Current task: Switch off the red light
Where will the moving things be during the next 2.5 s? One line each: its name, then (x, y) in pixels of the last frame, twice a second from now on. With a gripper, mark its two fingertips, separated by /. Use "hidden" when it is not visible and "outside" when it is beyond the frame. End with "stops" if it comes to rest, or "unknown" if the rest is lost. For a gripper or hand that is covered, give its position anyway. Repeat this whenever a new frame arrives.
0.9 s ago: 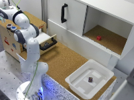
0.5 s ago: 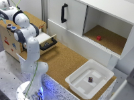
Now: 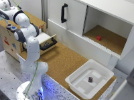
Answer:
gripper: (7, 20)/(7, 20) (9, 21)/(8, 21) (7, 21)/(7, 21) (7, 16)/(7, 16) (11, 14)/(4, 17) (13, 14)/(5, 17)

